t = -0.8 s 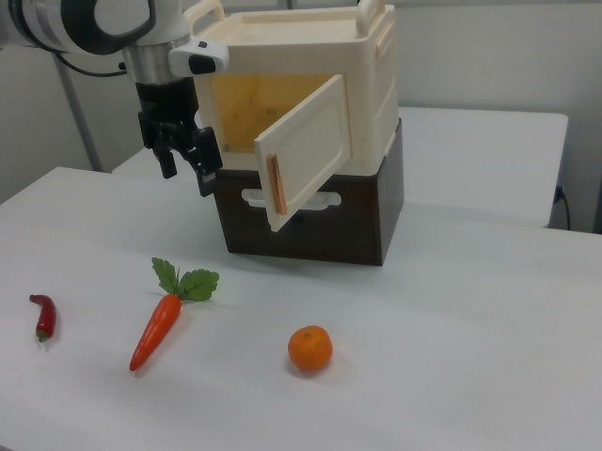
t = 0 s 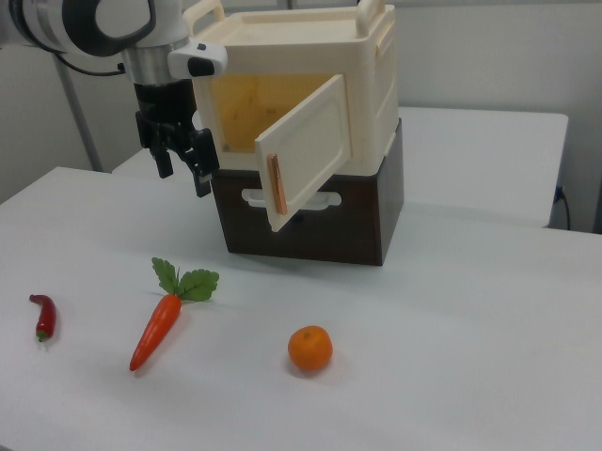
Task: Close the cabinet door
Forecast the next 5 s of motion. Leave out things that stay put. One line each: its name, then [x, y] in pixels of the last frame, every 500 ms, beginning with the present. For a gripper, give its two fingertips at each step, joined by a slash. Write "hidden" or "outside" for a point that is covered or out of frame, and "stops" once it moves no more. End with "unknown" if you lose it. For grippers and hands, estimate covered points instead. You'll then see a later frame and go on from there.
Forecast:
cream cabinet door with orange handle: [304, 150] [304, 150] [304, 150] [304, 150] [304, 150] [292, 146] [284, 138] [282, 125] [280, 116] stops
gripper: [203, 195]/[169, 177] [196, 197]/[179, 188] [212, 198]/[212, 198] [255, 209]/[254, 210] [287, 204]/[286, 204] [309, 195]/[308, 195] [254, 178]/[253, 179] [242, 160]/[239, 161] [240, 148]/[237, 148] [240, 133]/[237, 133] [238, 153]/[235, 153]

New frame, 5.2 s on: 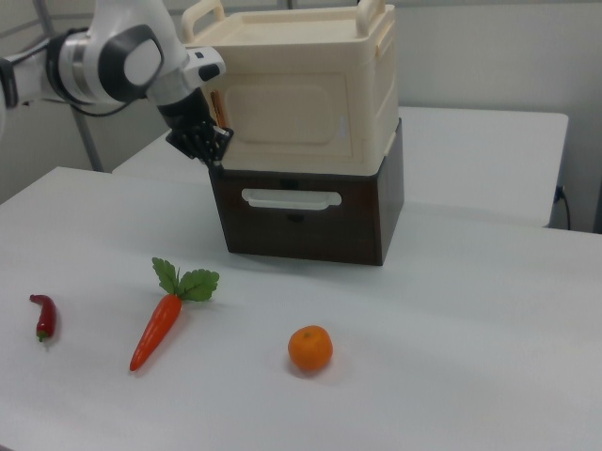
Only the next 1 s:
gripper: [223, 173]/[220, 173] [182, 190]/[171, 187] [174, 190]/[142, 177]

